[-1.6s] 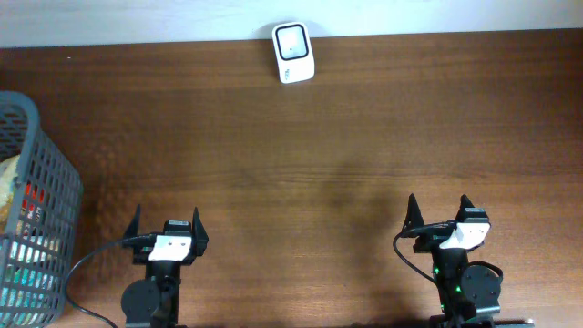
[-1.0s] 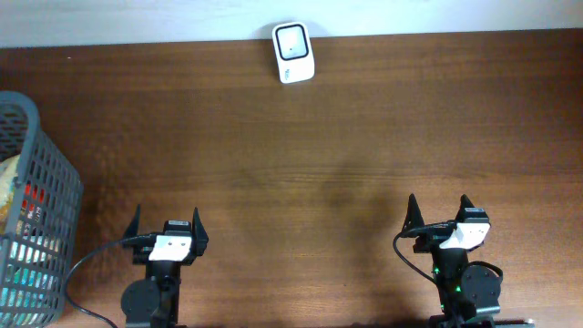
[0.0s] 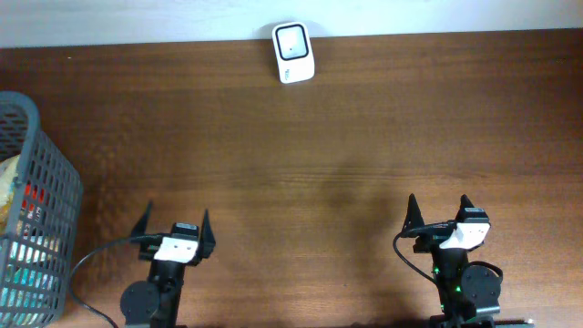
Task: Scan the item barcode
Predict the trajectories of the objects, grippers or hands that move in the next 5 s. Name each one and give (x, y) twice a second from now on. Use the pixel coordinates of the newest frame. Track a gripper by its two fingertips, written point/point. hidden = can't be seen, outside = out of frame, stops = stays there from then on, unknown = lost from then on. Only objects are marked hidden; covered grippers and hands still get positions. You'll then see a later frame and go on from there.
white and yellow snack bag: (5, 188) (5, 188) (5, 188) (5, 188) (5, 188) (5, 188) (5, 188) hidden hidden hidden (68, 102)
robot's left gripper: (151, 202)/(202, 211) (173, 204)/(221, 220) (160, 168)/(210, 182) (167, 143)/(210, 142) outside outside outside outside/(23, 211) outside outside (47, 146)/(47, 146)

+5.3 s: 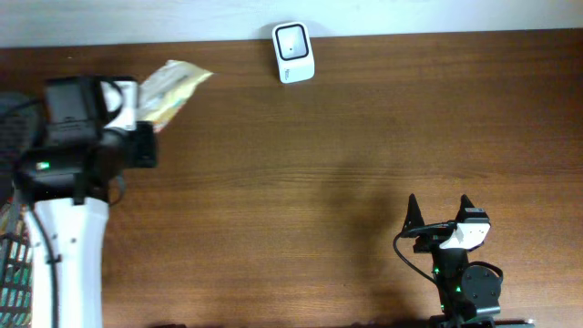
white and yellow snack bag: (164, 98) (248, 126) (259, 144) (275, 153) (280, 160) (282, 167) stops
robot's left gripper: (144, 136)/(144, 136) (219, 157)/(219, 157) (230, 172)/(230, 172) (236, 176)/(236, 176) (241, 171)/(277, 193) (48, 96)/(116, 91) outside outside outside/(8, 237) (8, 260)/(9, 258) outside

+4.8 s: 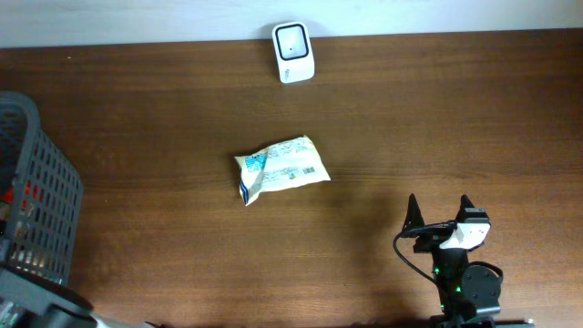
white tube with gold cap: hidden hidden (141, 143) (220, 180) stops
orange spaghetti packet: (18, 217) hidden hidden (15, 215) (15, 215) (15, 215) (15, 215) (16, 215) (13, 209) (7, 199) hidden
robot's left gripper: outside outside (191, 167)/(192, 166) (187, 173)/(230, 165) outside/(11, 101) outside outside outside/(0, 213) outside/(33, 222) outside/(6, 219) outside

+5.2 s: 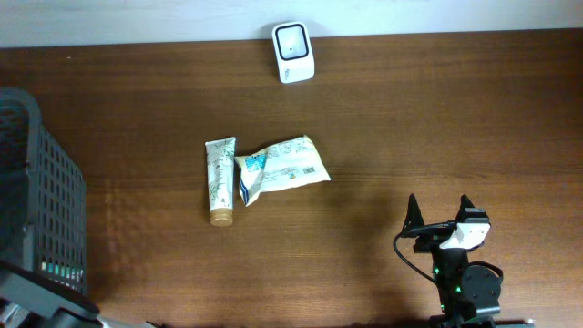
orange spaghetti packet: hidden (4, 232) (33, 164) (180, 182) (187, 199) stops
robot's left gripper: outside outside outside (179, 150)/(186, 149) (171, 162)/(213, 154) outside/(47, 100) outside outside/(3, 222) (29, 287)/(46, 249) (32, 292)/(49, 255) (50, 279)/(51, 278)

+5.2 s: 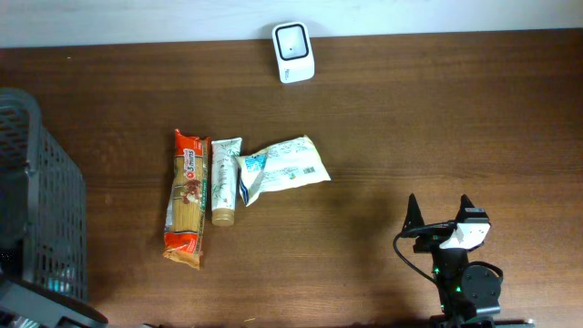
small teal tissue pack: (55, 282) (52, 219) (174, 163) (264, 211) (261, 214) (261, 214) (261, 214) (261, 214) (261, 214) (261, 214) hidden
crinkled light teal pouch: hidden hidden (36, 286) (36, 286) (36, 286) (36, 286) (36, 286) hidden hidden (181, 174) (260, 214)
robot's left gripper: (46, 278)/(47, 275) outside (186, 157)/(191, 155) (255, 199)/(274, 201) (79, 130)/(120, 110) outside (18, 315)/(38, 273) (19, 304)/(19, 304) outside (213, 170)/(214, 170) (174, 146)/(206, 143)

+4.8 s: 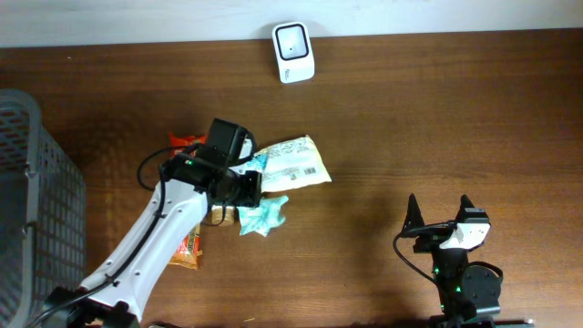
small green tissue pack: hidden (55, 308) hidden hidden hidden hidden (5, 272) (134, 177) (227, 179) (233, 179) (233, 179)
robot's left gripper: (233, 190)/(258, 192) outside/(13, 163) (16, 280)/(31, 241) (53, 314)/(69, 281) (46, 317)/(64, 284) (52, 318)/(57, 306) outside (94, 116)/(100, 112) (220, 181)/(232, 179) (140, 171)/(188, 156) (55, 213)/(106, 188)

